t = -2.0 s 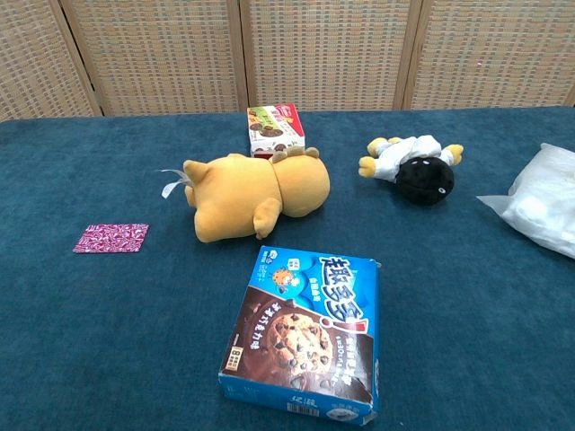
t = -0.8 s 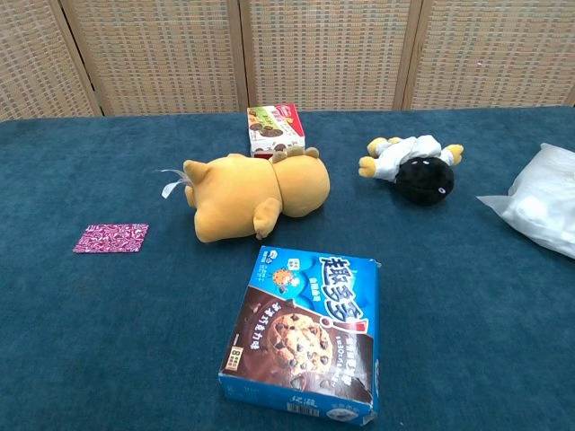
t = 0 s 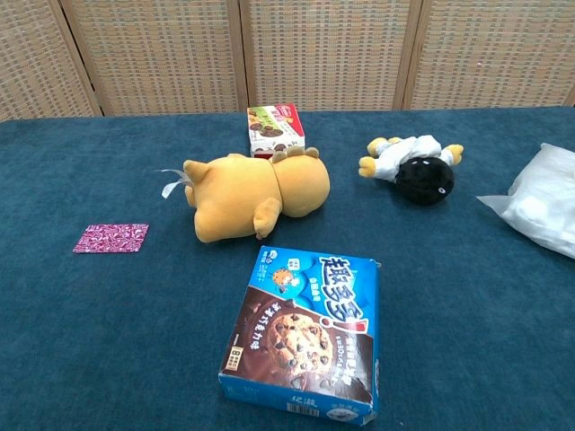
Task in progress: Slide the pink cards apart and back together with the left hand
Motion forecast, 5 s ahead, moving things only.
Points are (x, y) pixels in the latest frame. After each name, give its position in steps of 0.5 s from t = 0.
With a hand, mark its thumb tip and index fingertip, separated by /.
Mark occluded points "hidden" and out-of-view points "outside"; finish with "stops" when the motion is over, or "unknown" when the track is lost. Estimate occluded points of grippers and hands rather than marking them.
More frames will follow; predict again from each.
pink patterned card: (109, 238) (109, 238) (109, 238) (109, 238) (109, 238) (102, 238) (77, 239) (34, 244) (3, 249) stops
pink patterned card: (111, 238) (111, 238) (111, 238) (111, 238) (111, 238) (106, 238) (97, 238) stops
left robot hand: outside (0, 229)/(35, 193) (28, 242)/(70, 207) (61, 253)/(100, 221) (78, 268)/(115, 232) (76, 274)/(115, 238) (41, 275)/(81, 239) (2, 280)/(39, 241) (6, 266)/(28, 225) (36, 254)/(78, 221) (64, 258)/(100, 227)

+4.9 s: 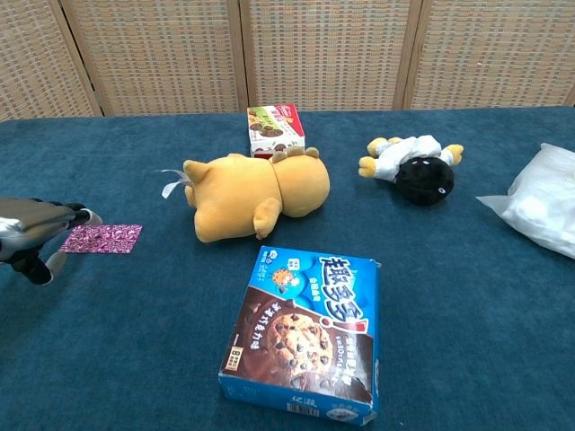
pink patterned card: (94, 239) (91, 242) (78, 256) (66, 272) stops
left robot hand: (63, 255)/(99, 224) (62, 272)/(100, 239) (45, 288)/(89, 253) (28, 305)/(79, 267) (28, 295)/(76, 234) (20, 247)/(59, 163) (52, 229)/(76, 175) (80, 242)/(100, 196) (85, 247)/(102, 205) (84, 251)/(102, 211) (86, 255)/(103, 217)

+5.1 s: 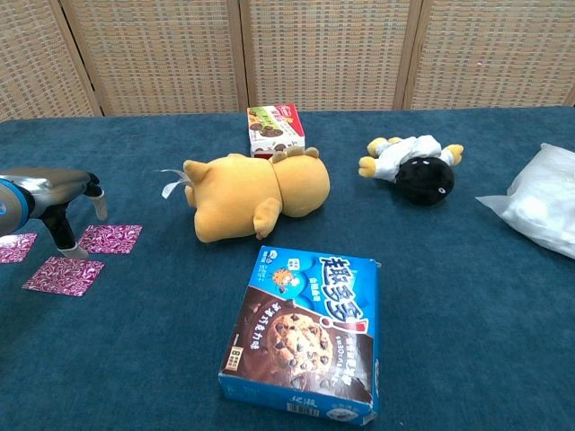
pink patterned card: (107, 239) (107, 239) (107, 239) (107, 239) (107, 239) (107, 239) (107, 239) (106, 238) (89, 228) (51, 219) (15, 231)
left robot hand: (86, 256)/(103, 218) (91, 254)/(107, 218) (93, 256)/(109, 221) (95, 257)/(111, 222) (96, 257)/(111, 223) (95, 257)/(111, 224) (95, 257)/(110, 224) (92, 255)/(107, 223) (74, 245)/(89, 214) (39, 234)/(55, 203) outside

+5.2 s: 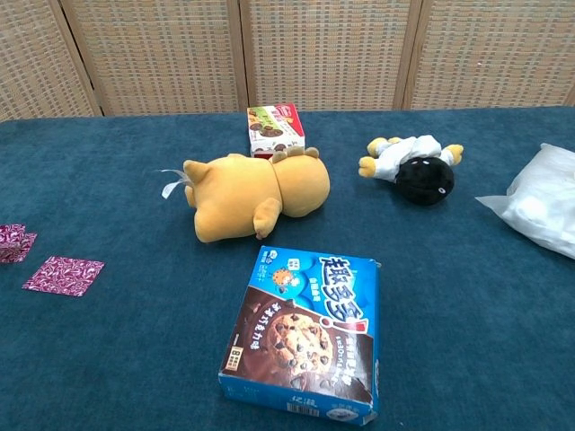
left robot hand: outside outside outside outside outside outside (0, 256)/(5, 215) (8, 267)/(25, 223) (20, 282)/(48, 236) (31, 293)/(63, 246) (42, 297)/(77, 251)

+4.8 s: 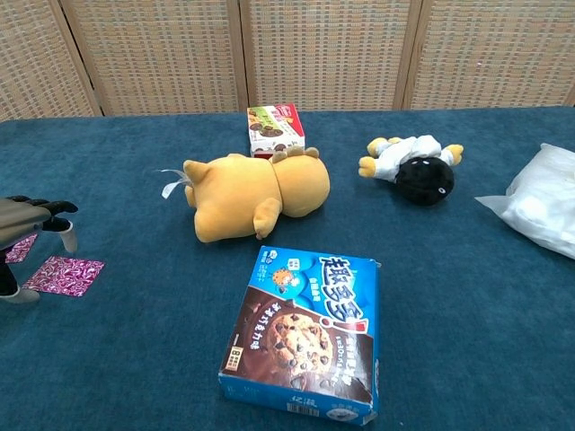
pink patterned card: (64, 276) (64, 276) (64, 276) (64, 277) (64, 277) (62, 277) (57, 272) (40, 255) (7, 235) (0, 230) (0, 233)
left robot hand: (37, 297)/(72, 251) (49, 297)/(83, 252) (51, 295)/(81, 254) (51, 296)/(78, 257) (51, 297)/(77, 259) (49, 297)/(75, 259) (44, 291)/(71, 253) (27, 274)/(51, 237) (0, 254)/(14, 219) outside outside

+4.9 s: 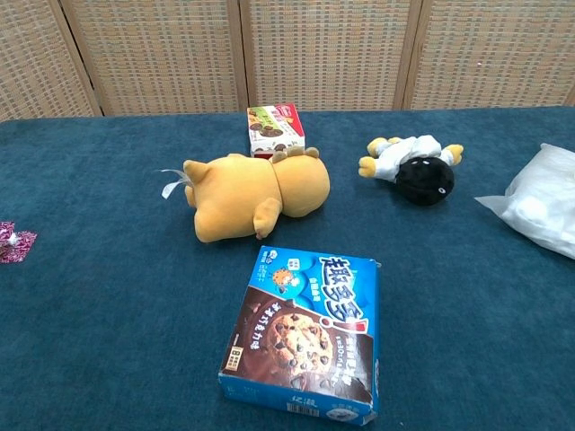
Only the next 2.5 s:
pink patterned card: (0, 233) (0, 234) (2, 240) stops

